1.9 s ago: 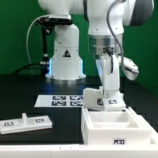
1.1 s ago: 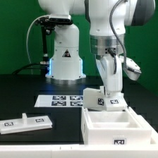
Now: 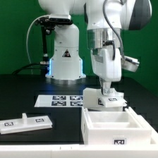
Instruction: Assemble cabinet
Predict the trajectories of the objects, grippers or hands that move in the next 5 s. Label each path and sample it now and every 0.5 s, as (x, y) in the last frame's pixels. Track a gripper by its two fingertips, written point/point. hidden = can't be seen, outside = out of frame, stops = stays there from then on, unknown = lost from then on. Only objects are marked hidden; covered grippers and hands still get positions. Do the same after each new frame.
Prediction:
white cabinet door with handle: (110, 98) (110, 97) (117, 99) (114, 100) (111, 100) (113, 100) (109, 100) (111, 101) (113, 101) stops
gripper: (105, 94)/(106, 94) (101, 93)/(102, 93) (112, 95)/(112, 96) (110, 96)/(111, 97) (105, 96)/(106, 96) (107, 96)/(108, 97) (103, 97)/(104, 97) (107, 97)/(107, 98) (109, 98)/(109, 98) stops

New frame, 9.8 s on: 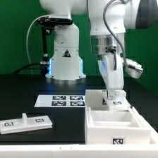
white cabinet door with handle: (116, 100) (119, 100) (120, 100) (121, 100) (120, 99) (119, 97) (120, 94) (120, 92) (112, 96) (113, 96) (115, 97)
gripper: (111, 97)/(112, 98) (116, 96)/(116, 97) (116, 96)/(116, 97) (117, 96)/(117, 97) (112, 92)/(113, 93) (115, 91)/(116, 92) (117, 90)/(117, 91) (116, 88)/(117, 89) (106, 92)/(106, 92) (108, 92)/(108, 92) (110, 93)/(111, 93)

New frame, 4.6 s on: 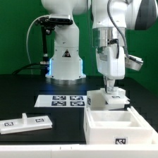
white cabinet door with handle: (114, 96) (115, 97) (114, 98) (115, 98) (116, 97) (114, 98) (112, 98) (112, 100) stops
gripper: (110, 92)/(110, 92) (110, 93)/(111, 93) (108, 93)/(109, 94) (110, 93)/(111, 94) (112, 93)/(112, 93) (107, 93)/(108, 93) (107, 93)/(108, 94) (105, 96)/(105, 96) (109, 98)/(109, 98) (108, 97)/(109, 97) (110, 99)/(111, 100)

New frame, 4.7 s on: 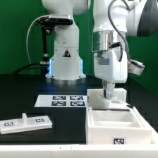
white cabinet door with handle: (113, 101) (112, 100) (111, 99) (113, 100) (113, 101) (115, 101) (117, 101) (119, 101) (121, 104) (121, 105) (125, 111)
gripper: (108, 97)/(109, 98) (109, 100)/(110, 100) (106, 95)/(107, 95) (107, 96)/(108, 96) (109, 97)/(109, 97) (111, 98)/(111, 98) (112, 97)/(113, 98) (114, 97)/(115, 97) (117, 101)/(117, 101) (116, 101)/(116, 102) (120, 108)/(120, 108)

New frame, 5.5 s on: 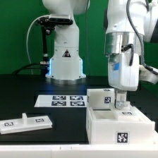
white cabinet door with handle: (124, 111) (128, 115) (129, 117) (128, 116) stops
white cabinet body with shelf: (119, 125) (120, 127) stops
gripper: (119, 107)/(120, 108) (125, 113)/(126, 113) (126, 115)/(127, 116) (123, 113)/(129, 117) (115, 90)/(125, 92) (108, 93)/(112, 95) (122, 100)/(126, 103) (121, 103)/(125, 106) (124, 109)/(130, 114) (125, 109)/(130, 114) (123, 110)/(129, 111)

